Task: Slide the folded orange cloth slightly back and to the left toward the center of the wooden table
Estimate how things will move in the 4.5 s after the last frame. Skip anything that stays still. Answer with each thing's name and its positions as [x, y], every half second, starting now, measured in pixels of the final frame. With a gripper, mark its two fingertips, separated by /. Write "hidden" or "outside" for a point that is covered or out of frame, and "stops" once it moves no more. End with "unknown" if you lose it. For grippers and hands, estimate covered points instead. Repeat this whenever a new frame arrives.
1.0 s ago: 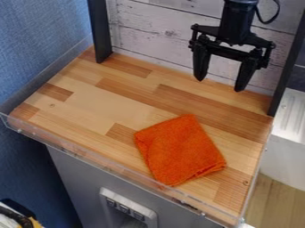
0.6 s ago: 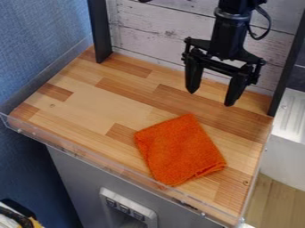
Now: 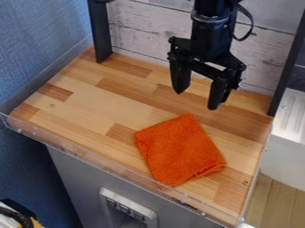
folded orange cloth: [179, 149] [179, 149] [179, 149] [179, 149] [179, 149] [178, 148] [174, 143] [168, 136] [163, 131] [163, 131]
black robot gripper: [179, 94]/[212, 109] [177, 99]/[202, 113] [178, 111]/[192, 120] [177, 133]/[182, 135] [169, 150]/[174, 152] [165, 155]/[170, 157] [160, 146]/[166, 149] [153, 136]/[160, 139] [149, 124]/[162, 128] [167, 93]/[200, 102]

